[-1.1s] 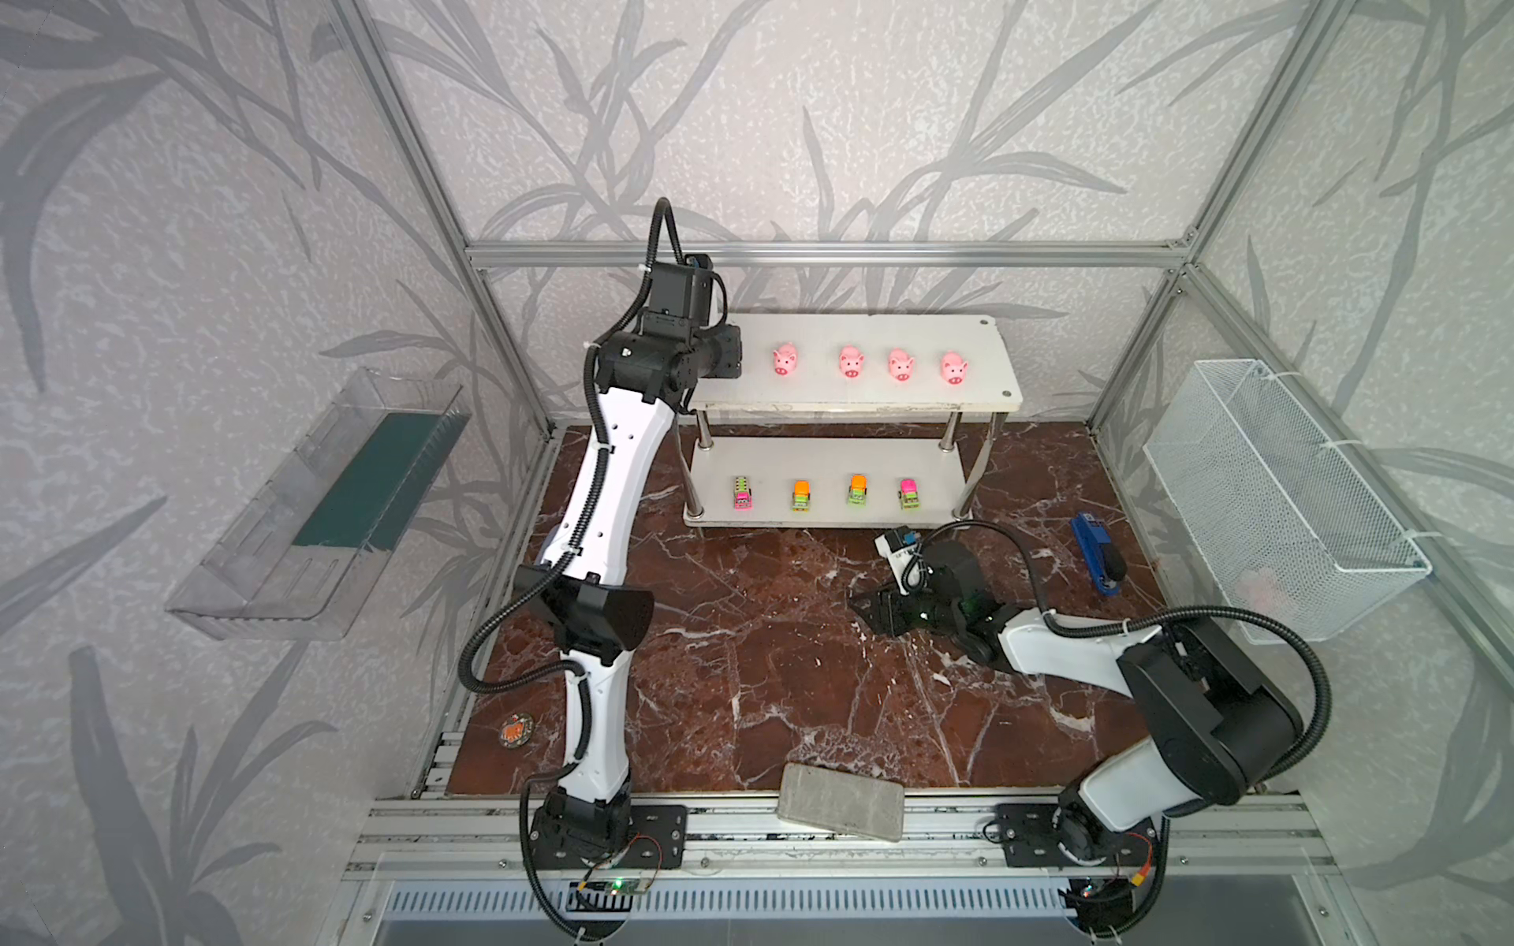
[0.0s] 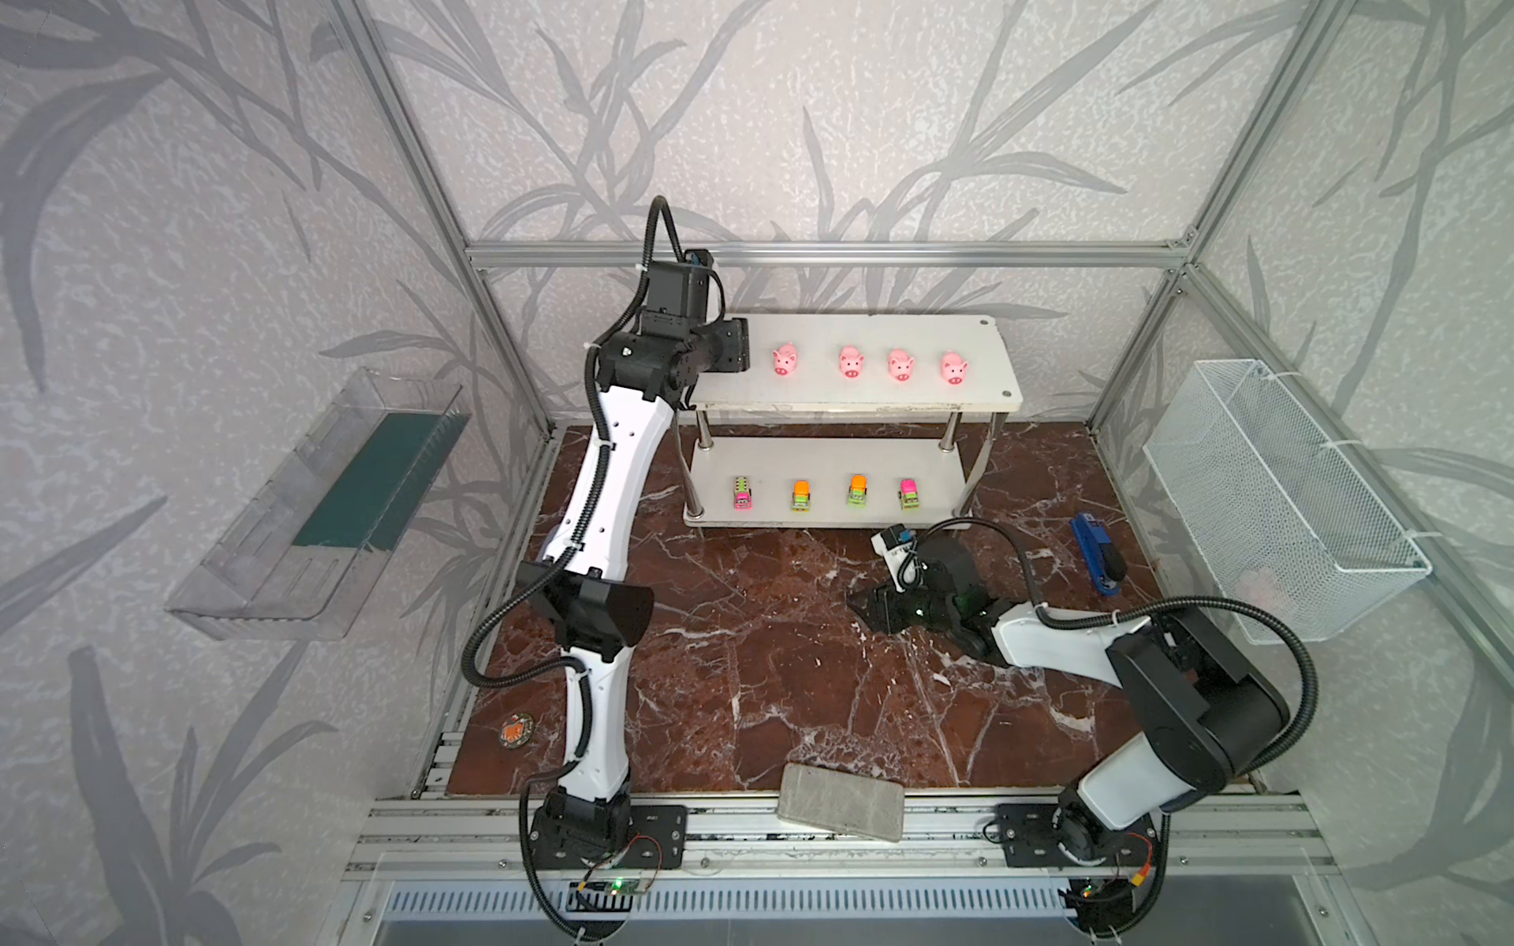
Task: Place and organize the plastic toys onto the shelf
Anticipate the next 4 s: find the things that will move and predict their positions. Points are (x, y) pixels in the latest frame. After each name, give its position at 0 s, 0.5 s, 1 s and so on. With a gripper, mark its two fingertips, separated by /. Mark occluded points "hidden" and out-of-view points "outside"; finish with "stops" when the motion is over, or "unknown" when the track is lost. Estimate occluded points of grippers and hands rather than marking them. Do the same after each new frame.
robot's left gripper: (703, 335)/(744, 335) (651, 332)/(708, 332) (584, 512)/(654, 503) (577, 563)/(638, 549) stops
robot's right gripper: (847, 601)/(869, 592) (860, 582)/(884, 572) (928, 580)/(959, 574) (943, 576)/(977, 572) (988, 562)/(1027, 564) (1012, 554)/(1052, 558) (994, 544)/(1035, 544) (978, 547)/(1035, 544) (978, 545)/(1035, 543)

